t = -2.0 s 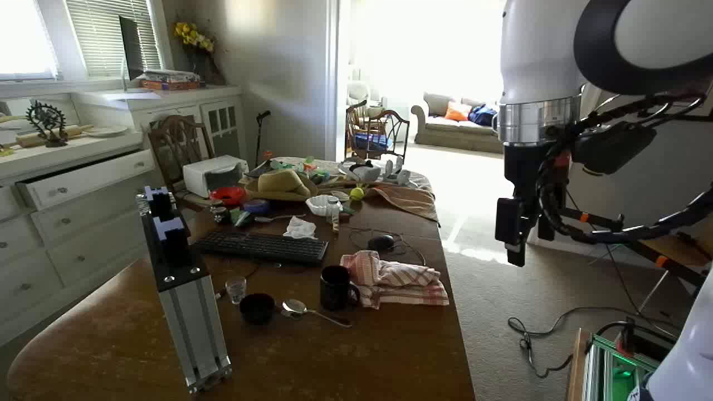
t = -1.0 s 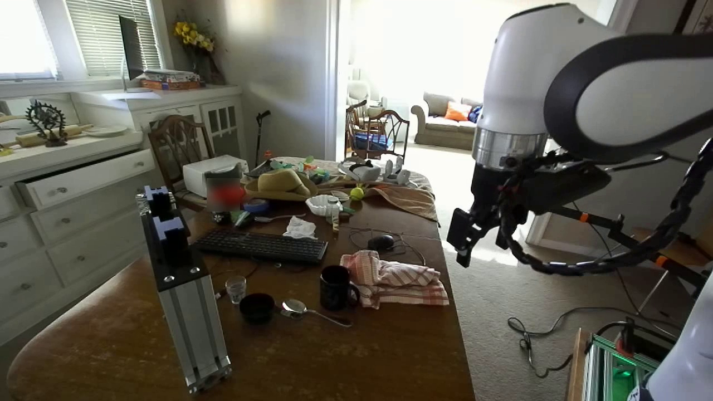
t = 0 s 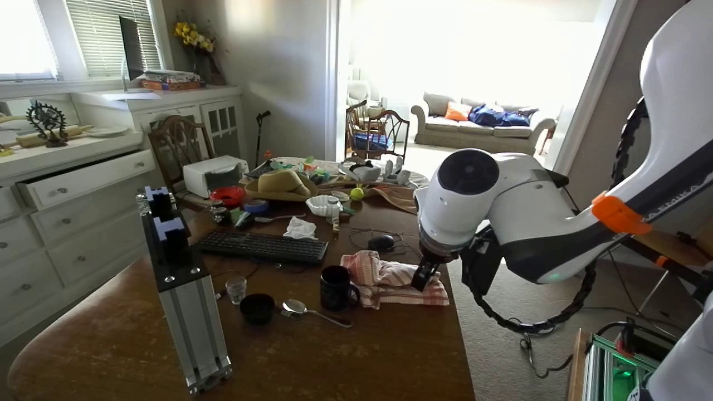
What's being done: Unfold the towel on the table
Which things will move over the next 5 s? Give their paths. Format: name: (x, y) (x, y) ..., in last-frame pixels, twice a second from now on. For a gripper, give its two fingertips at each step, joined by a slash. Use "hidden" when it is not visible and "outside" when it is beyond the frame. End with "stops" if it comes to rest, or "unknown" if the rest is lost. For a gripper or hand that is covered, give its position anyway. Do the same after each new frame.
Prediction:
gripper: (438, 251)/(420, 282) (429, 260)/(411, 290) (419, 264)/(401, 295) (419, 264)/(401, 295) (414, 260)/(397, 291) (401, 275)/(384, 306) (390, 280)/(373, 310) (389, 285)/(373, 314) (388, 288)/(376, 306) (389, 294)/(379, 308) (386, 296)/(376, 310)

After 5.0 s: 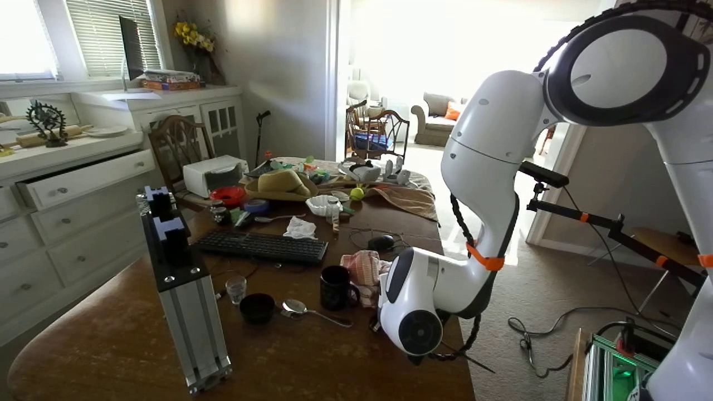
gripper: (386, 296)/(376, 310) (384, 298)/(374, 310) (382, 298)/(371, 311) (378, 297)/(367, 311) (377, 297)/(366, 311) (381, 297)/(369, 310) (384, 297)/(373, 310) (384, 299)/(374, 310) (383, 300)/(373, 310) (375, 303)/(369, 311) (370, 305)/(369, 307)

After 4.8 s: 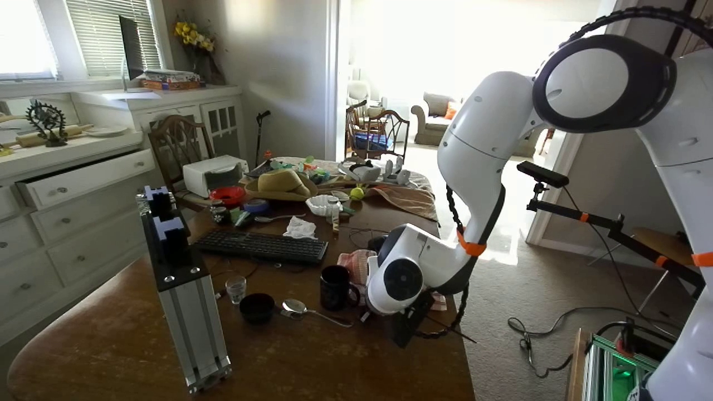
red and white striped towel: (390, 282) (391, 281) (393, 281) (394, 280) (385, 271) (370, 238) (365, 219) (364, 207) (375, 213) (388, 219) (388, 228)
gripper: (371, 305)/(369, 308) (370, 303)/(369, 305) (380, 279)/(379, 280) (383, 239)/(381, 240) (360, 209)/(358, 210) (344, 144)/(342, 144) (352, 104)/(350, 104) (360, 88)/(357, 87) (369, 101)/(366, 100) (395, 102)/(393, 101) (393, 114)/(391, 112)

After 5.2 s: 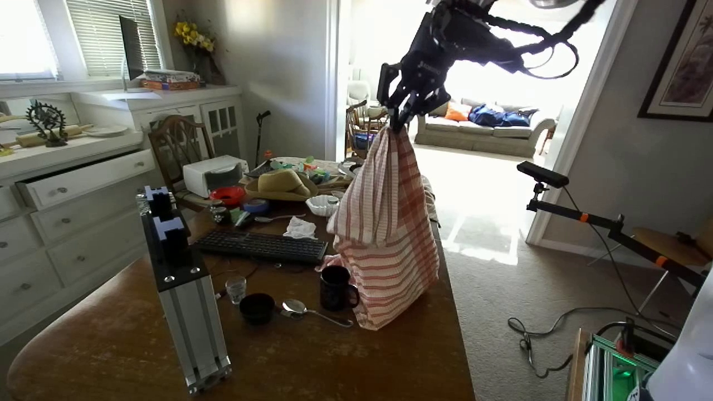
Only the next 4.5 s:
red and white striped towel: (384, 234) (384, 279) (384, 324) (386, 344) stops
gripper: (395, 133)/(392, 132) (407, 192)/(404, 192) (424, 273)/(421, 274) (403, 347)/(401, 350) outside outside (363, 321)/(324, 342) (386, 286)/(352, 300) (391, 273)/(359, 286) (393, 236)/(373, 256)

